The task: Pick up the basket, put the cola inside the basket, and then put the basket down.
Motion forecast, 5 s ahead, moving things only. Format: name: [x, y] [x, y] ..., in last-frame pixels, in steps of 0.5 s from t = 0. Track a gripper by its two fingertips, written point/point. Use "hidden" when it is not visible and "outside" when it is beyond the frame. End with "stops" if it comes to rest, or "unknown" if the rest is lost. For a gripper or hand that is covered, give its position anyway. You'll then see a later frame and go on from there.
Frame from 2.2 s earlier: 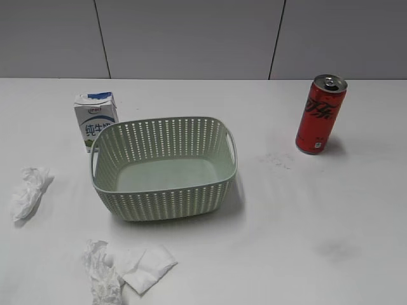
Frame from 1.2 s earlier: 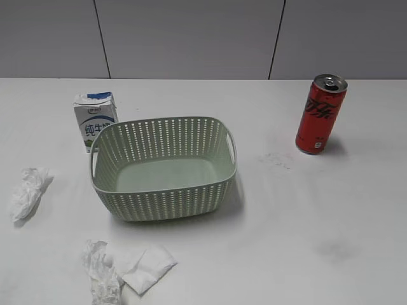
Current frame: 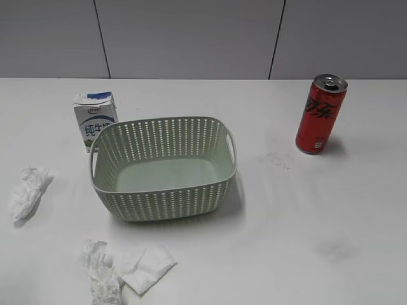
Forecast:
green plastic basket: [163, 168] [163, 168] [163, 168] [163, 168] [163, 168] [165, 168] [168, 168] [171, 168] [173, 155] [175, 144] [179, 185]
robot's left gripper: outside outside outside/[17, 64] [49, 117]/[87, 119] [91, 171]/[126, 170] [108, 182]/[126, 180] [125, 175]/[125, 175] [107, 180]/[107, 180] [108, 168]/[108, 168] [109, 152]/[109, 152] [114, 192]/[114, 192]
robot's right gripper: outside outside outside outside outside outside outside outside outside outside [385, 33]/outside

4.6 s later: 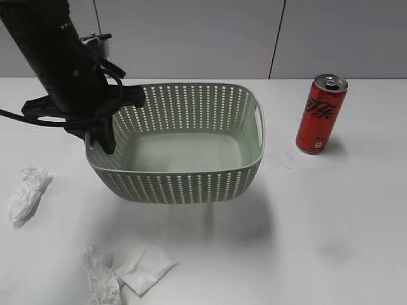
green plastic basket: [176, 143] [179, 189] [181, 185] [182, 184] [182, 181] [183, 180] [184, 179] [189, 174] [199, 175] [212, 178] [226, 182]
red cola can: [321, 114] [321, 114] [321, 114] [321, 114] [321, 114] [324, 112] [343, 93] [382, 91] [366, 106] [318, 130] [271, 154]
robot's left gripper: [111, 153]/[111, 153] [112, 196]/[112, 196] [117, 192]/[117, 192] [118, 192]/[118, 192] [119, 189]/[120, 189] [120, 188]/[120, 188] [121, 188]/[121, 188] [125, 188]/[125, 188] [142, 176]/[142, 176] [169, 190]/[169, 190] [167, 189]/[167, 189]
robot's right gripper: outside [374, 33]/outside [323, 63]/[363, 61] [311, 79]/[349, 78] [303, 104]/[338, 103] [310, 104]/[338, 103] [324, 73]/[354, 70] [378, 37]/outside outside [319, 80]/[354, 70] [232, 142]/[259, 128]

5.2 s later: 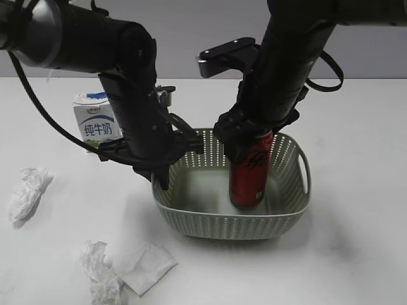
green plastic basket: [231, 184] [230, 188] [231, 185] [227, 173] [218, 157] [210, 143] [211, 144] [214, 148] [216, 151] stops
red cola can: [252, 163] [247, 172] [247, 167] [243, 154] [233, 140] [223, 127] [225, 129] [227, 132] stops
robot's left gripper: [166, 190]/[166, 190] [165, 191]/[165, 191] [164, 191]/[164, 191] [164, 188]/[164, 188] [149, 154]/[149, 154] [150, 153]/[150, 153] [152, 154]/[152, 154] [159, 157]/[159, 157] [141, 160]/[178, 159] [106, 129]/[149, 132] outside/[38, 78]
robot's right gripper: [230, 152]/[256, 137] [225, 145]/[257, 127] [267, 64]/[304, 54] [384, 64]/outside outside outside outside stops

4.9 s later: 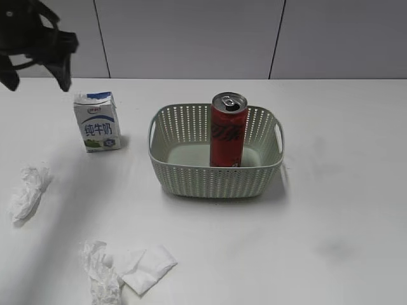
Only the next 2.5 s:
robot's left gripper: [17, 85]/[64, 89] outside outside outside stops

